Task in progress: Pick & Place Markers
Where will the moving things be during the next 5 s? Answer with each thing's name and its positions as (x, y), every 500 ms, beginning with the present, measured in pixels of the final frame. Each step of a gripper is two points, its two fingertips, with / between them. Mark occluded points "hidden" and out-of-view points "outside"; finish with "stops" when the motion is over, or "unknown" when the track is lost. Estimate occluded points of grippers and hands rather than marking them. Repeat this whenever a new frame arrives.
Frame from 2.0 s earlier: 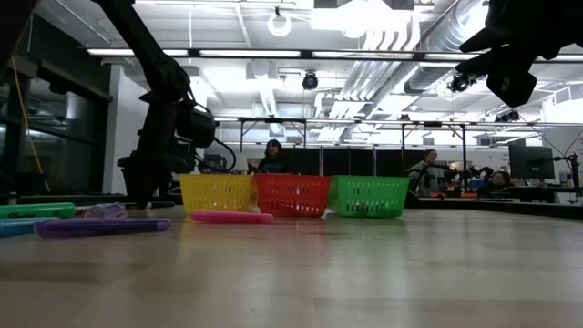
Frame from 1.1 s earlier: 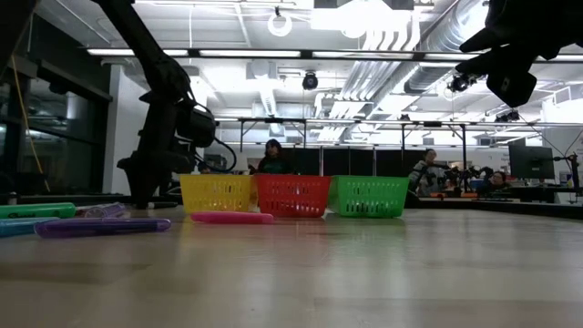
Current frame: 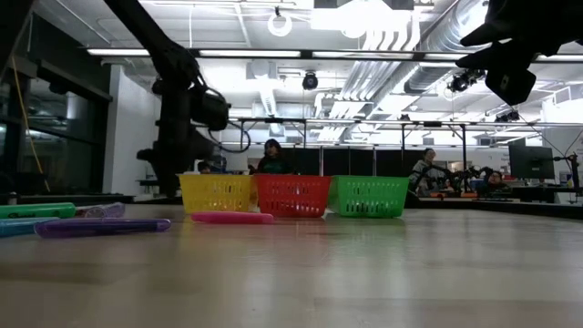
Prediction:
white marker with black cap: (164, 196) (184, 172) (245, 113) (291, 87) (300, 108) (290, 146) (286, 176) (289, 196) (291, 209) stops
robot's left gripper: (170, 197)/(171, 197) (194, 167)/(196, 167) (247, 115)/(249, 113) (296, 80)/(298, 78) (307, 110)/(310, 108) (281, 141)/(284, 140) (286, 171)/(289, 170) (287, 170)/(290, 169) (283, 172)/(296, 167) (290, 160)/(302, 155) (276, 148)/(287, 144)

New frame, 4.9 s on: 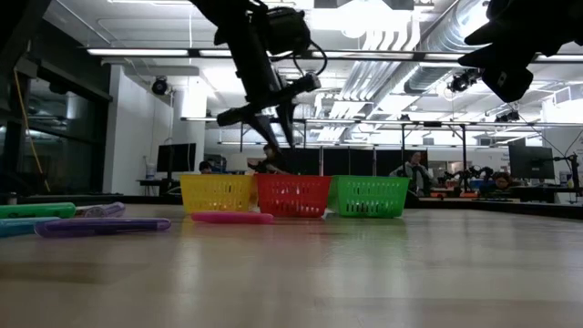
robot's left gripper: (279, 151)/(290, 146) (265, 149)/(274, 145) (244, 159)/(249, 159) (224, 174)/(226, 174) (226, 180)/(225, 181) (220, 203)/(217, 204) (221, 209)/(219, 210) (219, 211)/(218, 212) (222, 217)/(221, 217) (223, 209)/(223, 209) (240, 178)/(241, 178)
robot's right gripper: (466, 43)/(461, 59) (465, 44)/(460, 59) (457, 48)/(455, 64) (447, 55)/(447, 69) (445, 57)/(446, 71) (445, 57)/(446, 70) (445, 56)/(446, 70) (445, 57)/(446, 70) (447, 55)/(447, 69) (448, 46)/(447, 61) (443, 37)/(442, 52)

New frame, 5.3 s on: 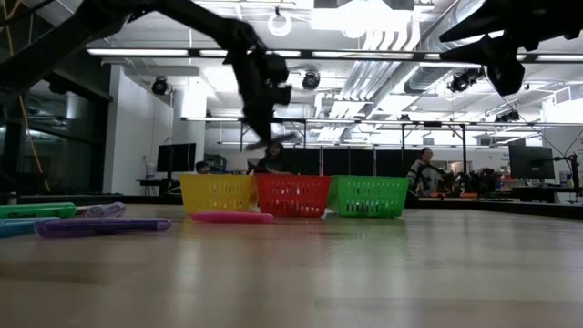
lavender highlighter: (271, 142) (339, 71) (380, 23) (381, 19) (383, 15) (383, 18) (387, 44) (377, 89) (366, 135) (367, 159) (363, 167)
robot's left gripper: (270, 144)/(271, 143) (336, 75)/(337, 72) (378, 28)/(380, 24) (380, 27)/(381, 22) (382, 22)/(384, 18) (381, 26)/(384, 18) (345, 57)/(354, 45) (314, 58)/(322, 51) (324, 77)/(329, 67) (298, 66)/(302, 55) (281, 66)/(284, 54)
robot's right gripper: (439, 41)/(439, 55) (425, 33)/(428, 45) (407, 22)/(408, 39) outside/(381, 15) outside/(369, 9) (373, 4)/(373, 7) (376, 27)/(376, 31) (356, 79)/(357, 83) (343, 131)/(344, 135) (343, 155)/(345, 158) (343, 160)/(347, 164)

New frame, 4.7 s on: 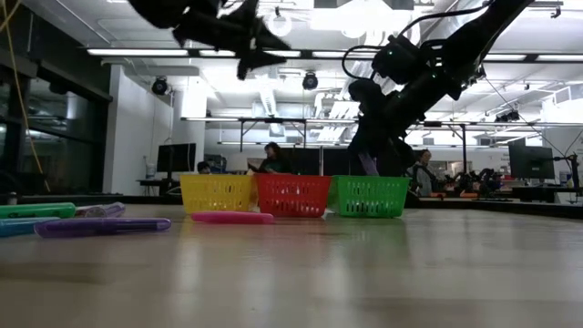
lavender highlighter: (368, 165) (360, 169) (364, 207) stops
robot's left gripper: (287, 61)/(291, 50) (280, 58)/(282, 47) (276, 56)/(278, 43) (262, 84)/(266, 72) (223, 106)/(234, 98) (168, 135)/(185, 127) (94, 147)/(118, 142) (41, 170)/(68, 171) (0, 195)/(33, 200) outside/(24, 226) outside
robot's right gripper: (343, 157)/(346, 161) (344, 161)/(348, 165) (340, 149)/(348, 158) (368, 85)/(375, 96) (405, 39)/(408, 53) (421, 18)/(419, 35) (424, 20)/(421, 37) (426, 20)/(423, 37) (429, 23)/(425, 40) stops

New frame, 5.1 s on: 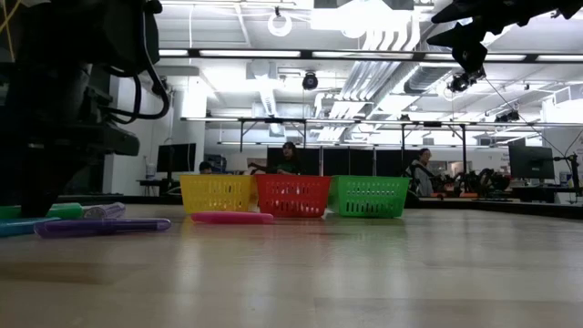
green highlighter: (36, 212) (40, 212) (42, 211) (49, 203) (105, 131) (204, 71) (311, 17) (321, 15) (328, 14) stops
robot's left gripper: outside outside outside/(8, 237) (15, 213)/(25, 215) (86, 147)/(95, 148) (254, 38)/(261, 34) (313, 20)/(318, 15) (329, 13)/(334, 8) stops
robot's right gripper: (431, 22)/(427, 39) (431, 22)/(427, 40) (431, 23)/(427, 40) (431, 21)/(427, 39) (429, 19)/(425, 36) outside/(395, 14) outside outside outside outside outside

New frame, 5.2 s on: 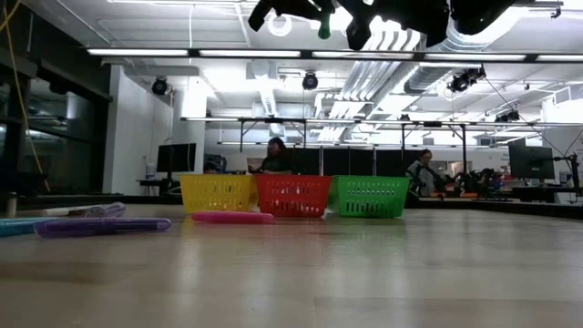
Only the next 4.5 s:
green highlighter: (325, 17) (328, 14) (340, 17) (343, 17) (347, 17) (350, 15) (351, 13) (352, 11) (350, 10) (348, 19)
robot's left gripper: (328, 16)/(333, 10) (329, 14)/(334, 8) (341, 17)/(345, 11) (344, 15)/(349, 10) (346, 13)/(350, 8) (347, 12)/(351, 6) (350, 8)/(354, 2) (350, 7)/(354, 1) (348, 11)/outside (313, 30)/(328, 15)
robot's right gripper: outside outside outside/(332, 12) outside outside outside outside outside outside outside/(333, 3)

